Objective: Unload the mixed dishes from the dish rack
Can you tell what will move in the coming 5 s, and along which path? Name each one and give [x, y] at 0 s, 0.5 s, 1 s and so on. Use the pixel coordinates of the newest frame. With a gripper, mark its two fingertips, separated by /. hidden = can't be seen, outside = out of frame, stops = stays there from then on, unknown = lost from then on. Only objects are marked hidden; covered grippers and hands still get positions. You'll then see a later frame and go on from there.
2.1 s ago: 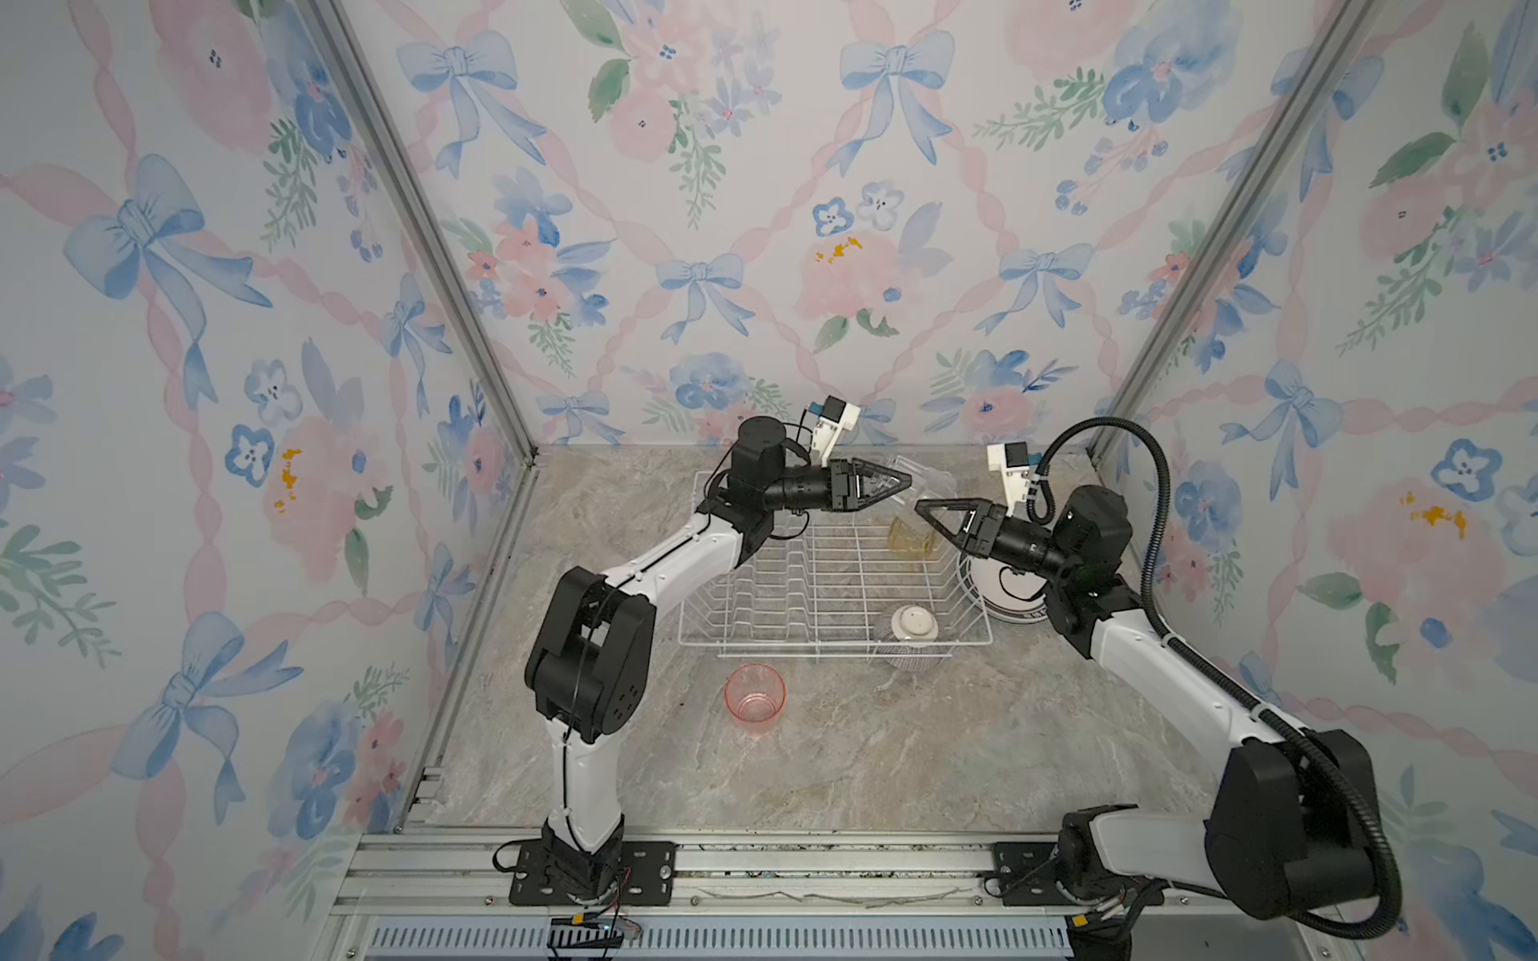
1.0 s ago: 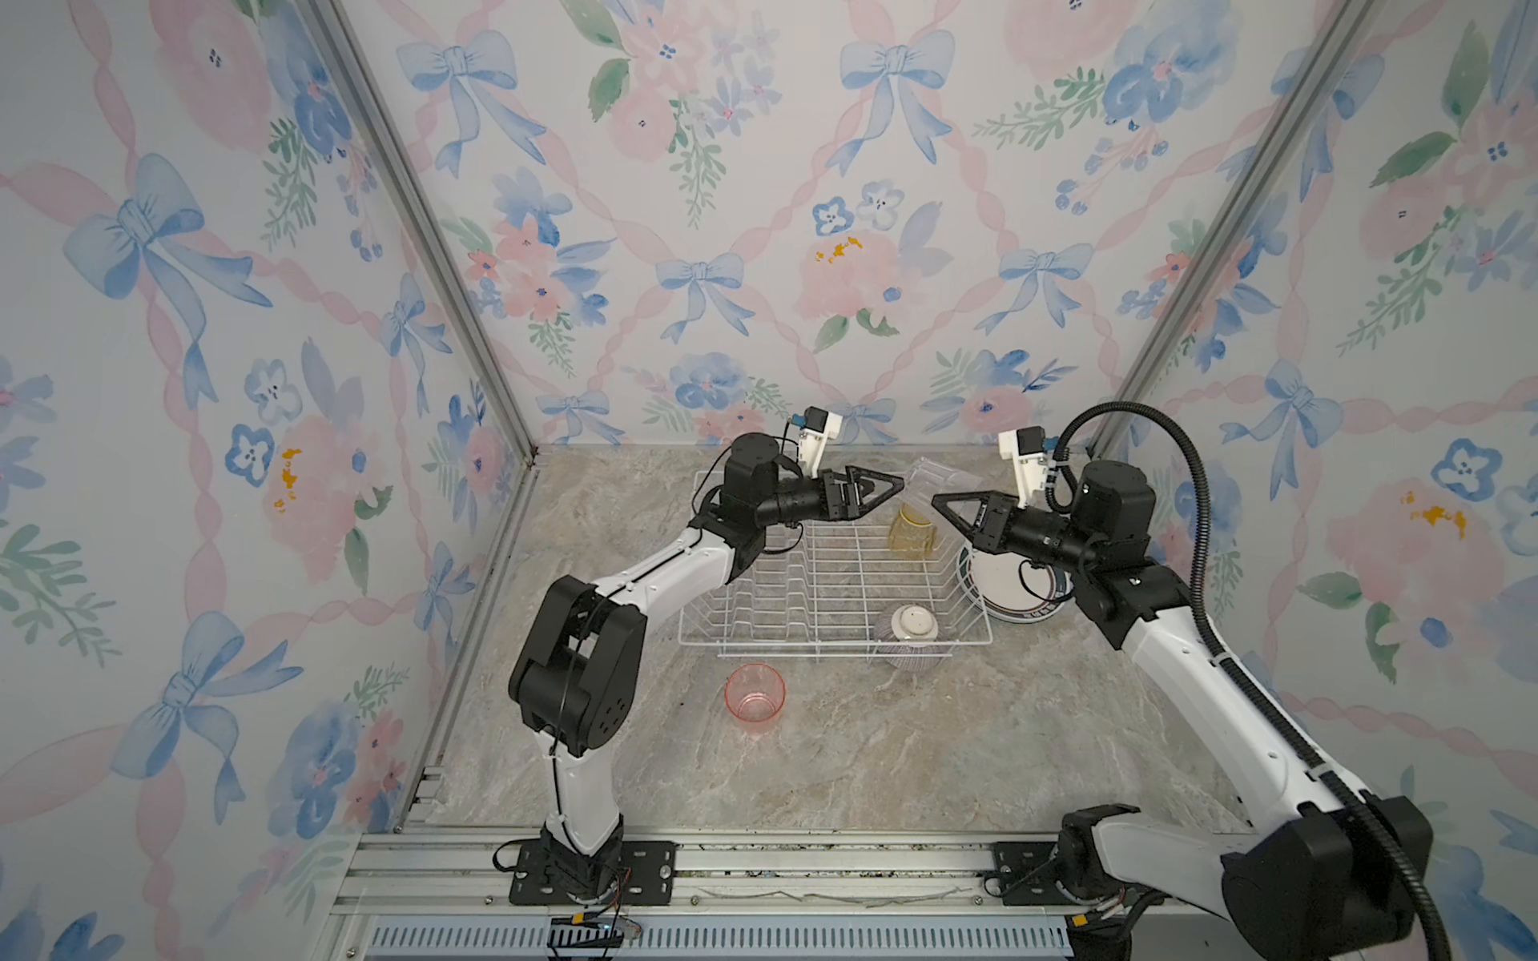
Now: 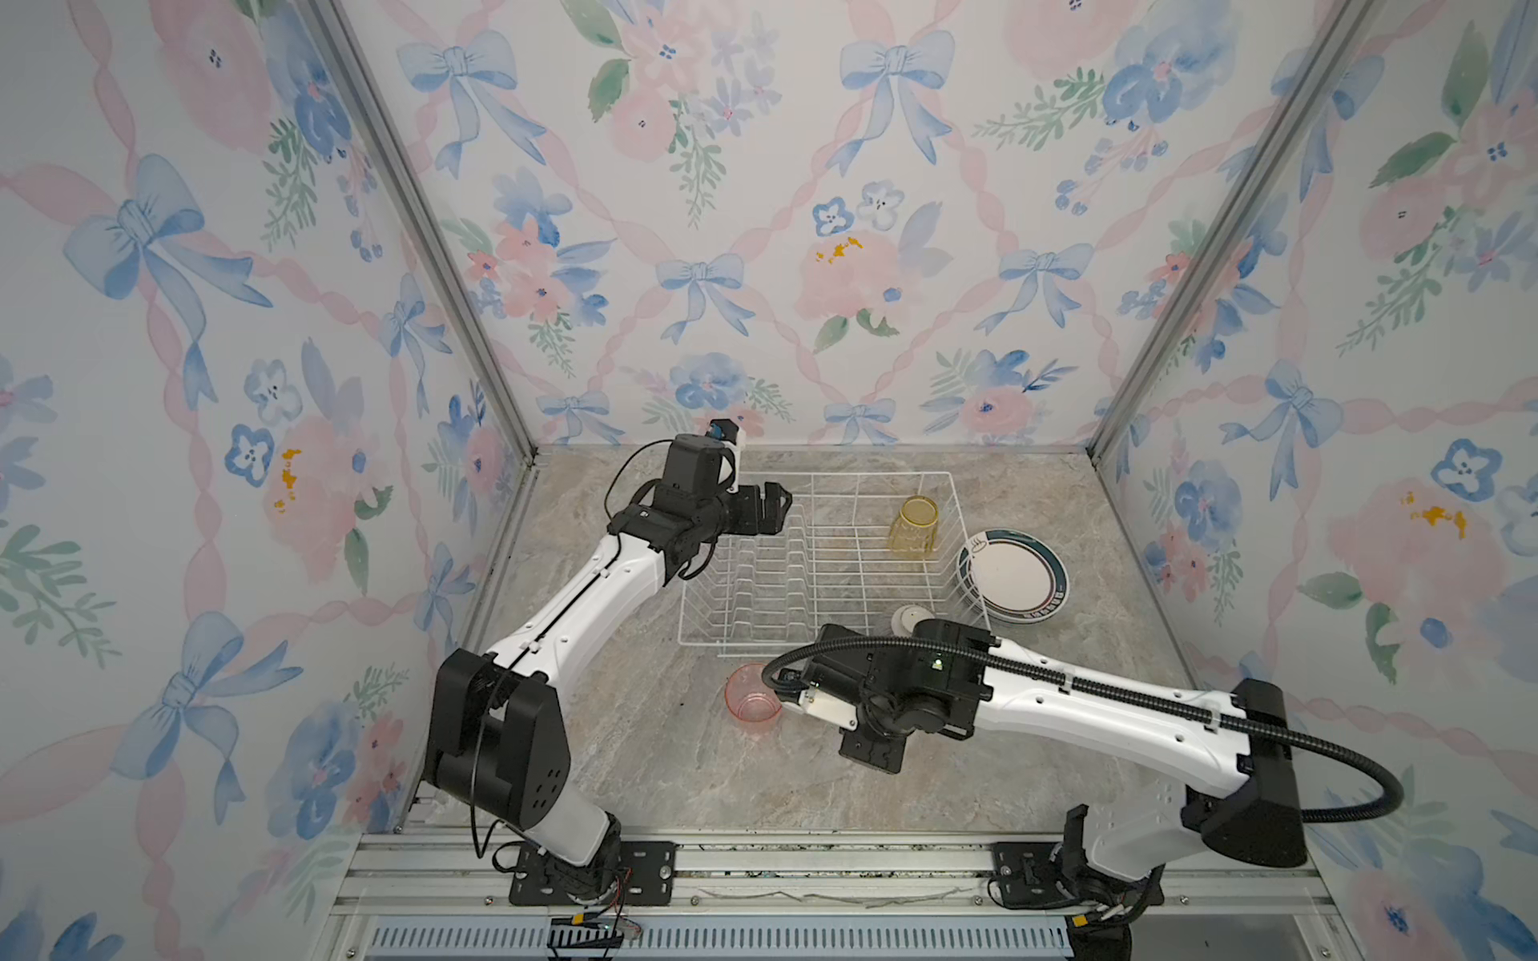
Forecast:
yellow glass cup: [913, 526] [913, 526] [913, 526] [913, 526] [913, 526] [913, 526] [913, 526] [913, 526] [910, 525] [901, 529] [882, 536]
robot's left gripper: [730, 498]/[786, 499] [708, 501]/[764, 501] [704, 506]/[760, 505] [706, 507]/[761, 506] [710, 508]/[764, 507] [830, 507]/[885, 523] [891, 506]/[943, 528] [891, 508]/[942, 528] [883, 508]/[931, 526] [887, 515]/[921, 529] [859, 536]/[892, 551]
robot's right gripper: [856, 735]/[856, 731] [838, 744]/[838, 740] [828, 735]/[828, 732] [820, 738]/[822, 725] [811, 720]/[815, 693] [946, 550]/[986, 536] [987, 535]/[1027, 537] [1002, 525]/[1040, 531] [1007, 526]/[1044, 532] [1004, 529]/[1040, 536] [990, 539]/[1022, 545]

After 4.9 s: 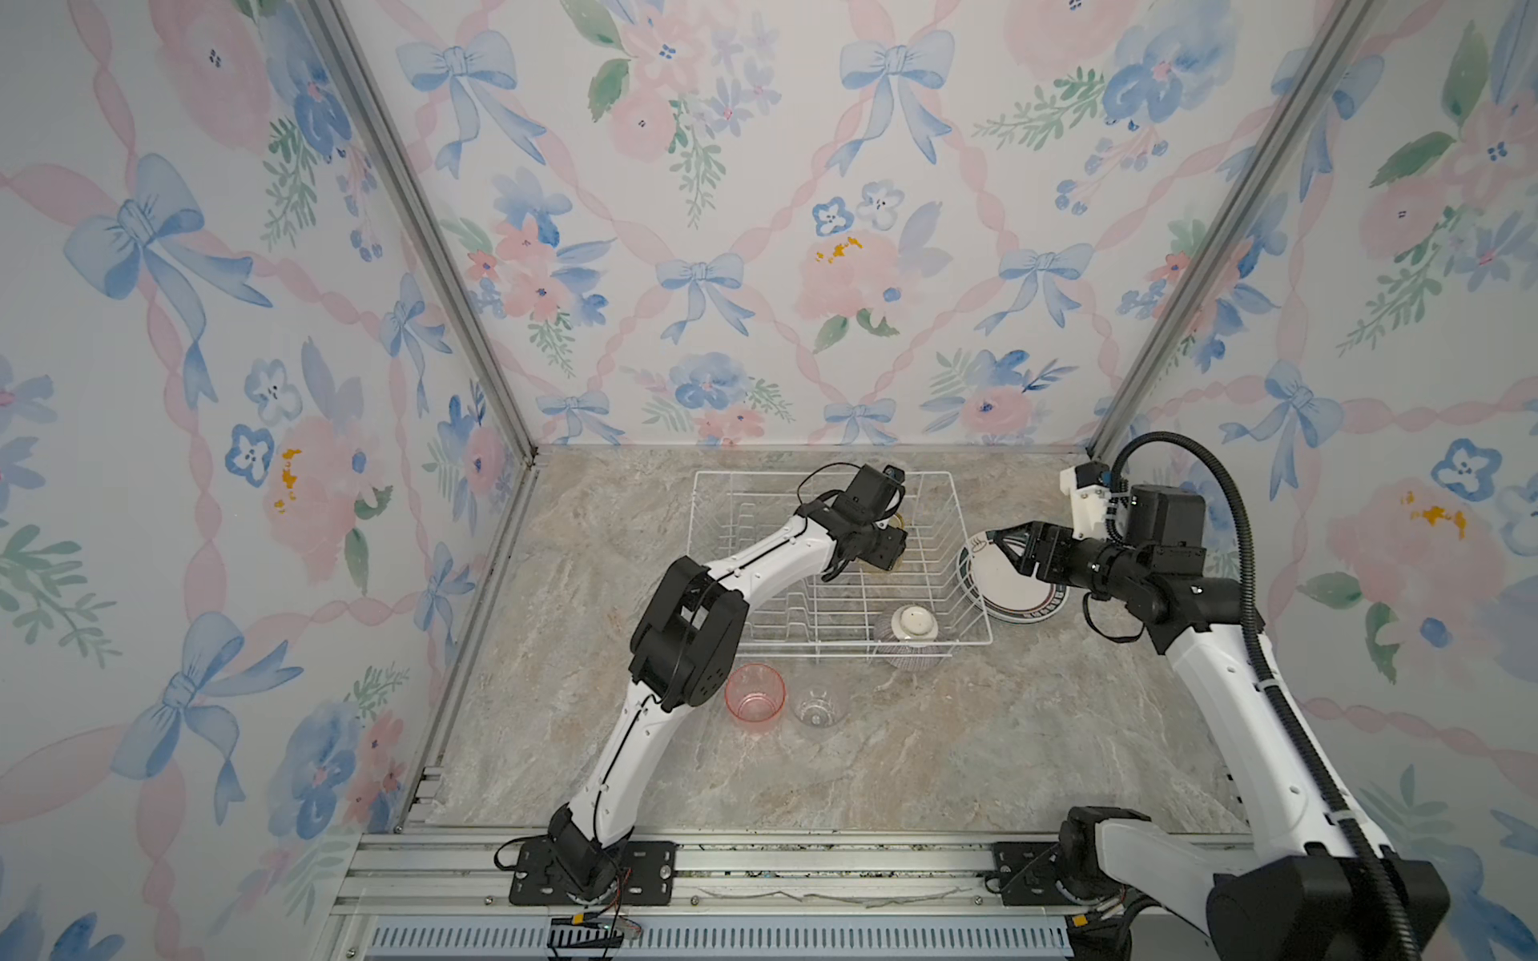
yellow glass cup: [884, 538] [872, 526] [865, 513] [879, 497] [893, 486] [904, 482] [910, 479] [926, 484] [933, 568] [911, 692] [906, 718]
robot's left gripper: [864, 532]/[897, 547] [846, 534]/[878, 543] [839, 516]/[865, 515] [861, 490]/[879, 486] [884, 487]/[898, 483] [897, 491]/[908, 485] [900, 486]/[908, 476] [896, 491]/[908, 485] [863, 512]/[898, 510] [829, 496]/[877, 504] [805, 502]/[856, 511]
robot's right gripper: [996, 536]/[1029, 543] [941, 546]/[965, 553] [919, 540]/[932, 548] [917, 530]/[922, 538] [911, 512]/[913, 519] [909, 493]/[911, 497] [910, 484]/[910, 484] [919, 491]/[920, 491] [948, 557]/[951, 556] [912, 716]/[914, 714] [889, 747]/[890, 745]

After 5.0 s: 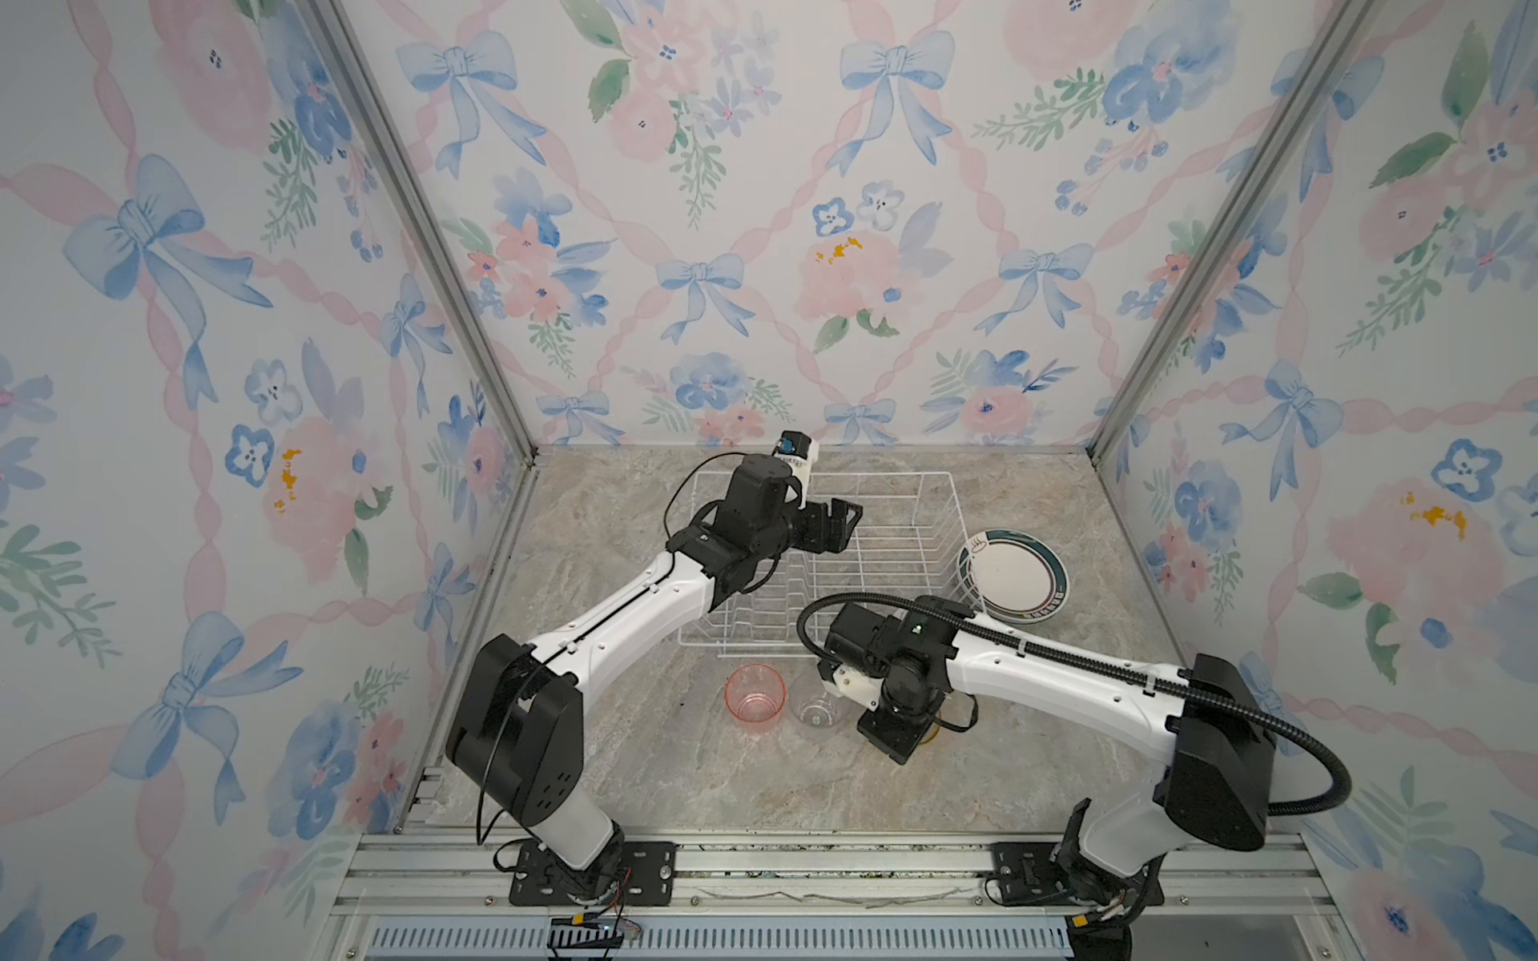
small pale ceramic bowl: hidden hidden hidden hidden [913, 625] hidden hidden [907, 624] [887, 620] [865, 617] [846, 615]
robot's left gripper: [805, 502]/[856, 511] [791, 505]/[842, 512] [791, 505]/[842, 513] [790, 505]/[841, 514] [848, 515]/[900, 537] [889, 581]/[936, 621] [893, 592]/[935, 631] [894, 593]/[935, 630] [886, 590]/[926, 625] [861, 581]/[901, 613] [837, 567]/[878, 597]
robot's right gripper: [889, 747]/[890, 745] [880, 740]/[881, 738] [870, 730]/[876, 721] [862, 724]/[876, 704] [947, 598]/[977, 591] [1006, 586]/[1039, 590] [1014, 586]/[1044, 593] [1014, 586]/[1044, 594] [1014, 589]/[1043, 597] [1011, 590]/[1040, 598] [991, 593]/[1018, 601]

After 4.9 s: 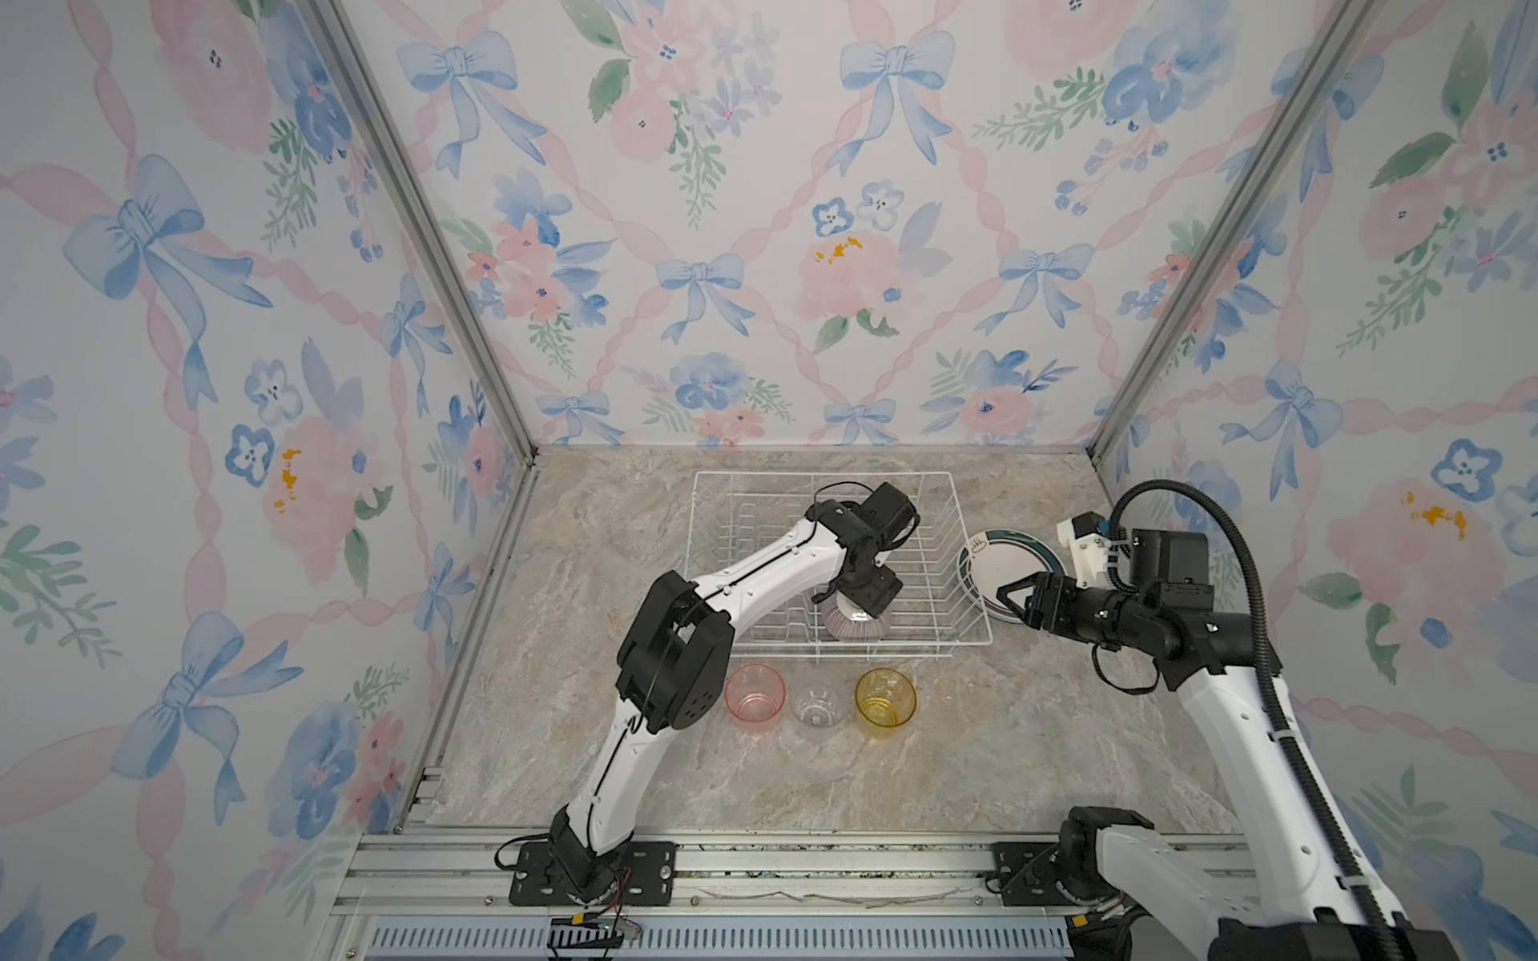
robot's right gripper: [998, 593]/[1025, 601] [943, 604]/[970, 610] [924, 589]/[950, 594] [900, 593]/[925, 598] [897, 598]/[922, 603] [898, 598]/[923, 603] [903, 595]/[928, 600] [907, 589]/[932, 595] [916, 584]/[940, 591] [918, 584]/[941, 591] [902, 581]/[926, 584]

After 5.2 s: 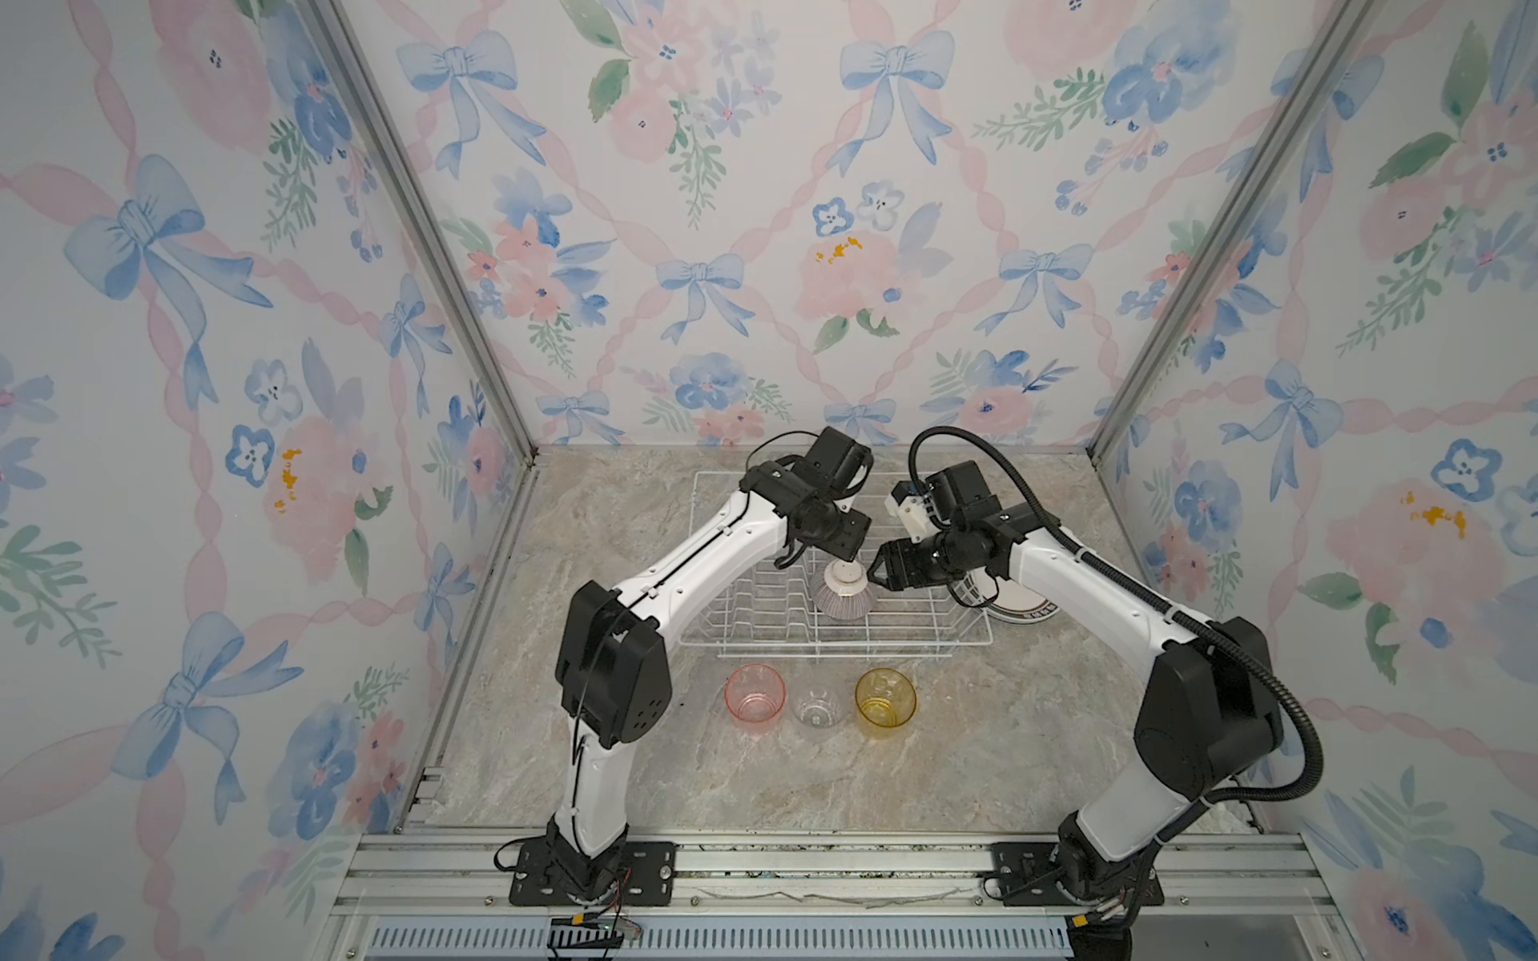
small pale ceramic bowl: [843, 591] [843, 591] [843, 591] [843, 591] [843, 592] [861, 602] [887, 609] [895, 606] [896, 593] [892, 581] [887, 579]
robot's left gripper: [822, 526]/[857, 541] [718, 534]/[756, 539] [709, 540]/[746, 544] [706, 541]/[743, 544] [706, 546]/[742, 549] [729, 556]/[763, 561] [788, 579]/[819, 583] [828, 580]/[849, 580] [850, 580]/[867, 576] [866, 578]/[880, 574] [875, 580]/[879, 579]
robot's right gripper: [869, 576]/[899, 572] [837, 571]/[875, 559] [830, 581]/[868, 563] [829, 582]/[865, 566] [834, 578]/[859, 567] [858, 590]/[884, 579] [884, 600]/[910, 592] [896, 582]/[921, 582] [901, 573]/[924, 577] [898, 560]/[919, 567] [893, 560]/[913, 568]

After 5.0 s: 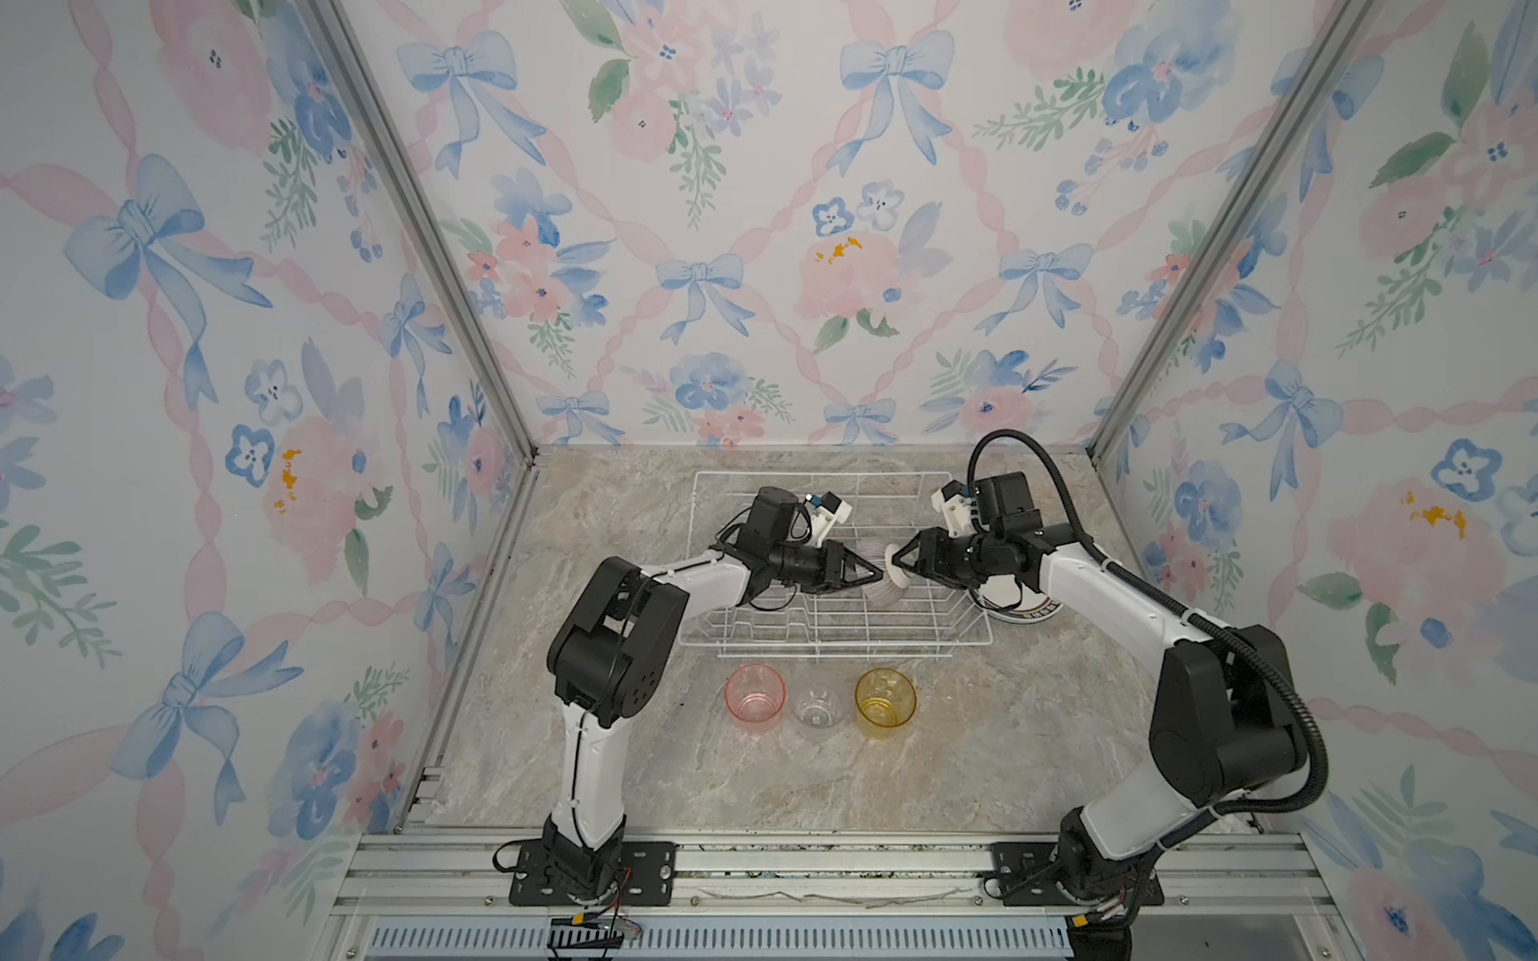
robot's left gripper: [875, 580]/[879, 579] [882, 579]/[882, 578] [890, 587]/[891, 587] [913, 613]/[914, 615] [962, 697]/[963, 699] [969, 755]/[969, 757] [961, 760]/[961, 762] [961, 743]/[961, 745] [958, 730]/[957, 734] [965, 721]/[965, 735] [967, 721]/[966, 741]
robot's right gripper: [893, 560]/[913, 568] [893, 566]/[900, 569] [924, 558]/[933, 560] [983, 546]/[995, 549] [1028, 568]/[1043, 571] [1052, 579]/[1069, 584] stops

